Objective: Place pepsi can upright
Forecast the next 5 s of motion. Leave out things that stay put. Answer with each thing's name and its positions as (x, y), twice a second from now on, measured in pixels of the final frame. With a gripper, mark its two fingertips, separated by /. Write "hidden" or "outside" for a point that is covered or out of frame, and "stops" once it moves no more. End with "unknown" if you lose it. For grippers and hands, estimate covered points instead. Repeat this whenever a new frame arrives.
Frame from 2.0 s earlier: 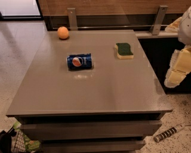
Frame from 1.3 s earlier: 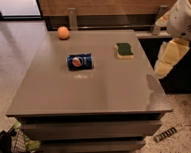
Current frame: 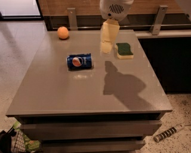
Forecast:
robot gripper with yellow fingers: (105, 56)/(104, 48) (98, 59)/(98, 48) (90, 59)/(90, 48) (83, 61)/(84, 48) (79, 65)/(81, 51) (77, 71)/(79, 56) (76, 76)/(78, 60) (76, 72)/(78, 63) stops

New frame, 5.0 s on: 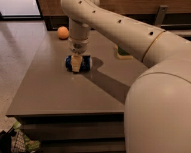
blue pepsi can: (78, 63) (82, 58) (87, 52) (87, 50) (86, 49) (81, 49) (76, 50) (70, 54) (67, 60) stops
robot gripper with yellow fingers: (76, 71)/(77, 64) (78, 66)/(79, 58) (82, 60)/(83, 52) (81, 57)/(82, 49) (78, 55)/(80, 48) (72, 55)/(75, 48) (67, 55)/(70, 48) (61, 58)/(63, 51) (57, 63)/(60, 55) stops

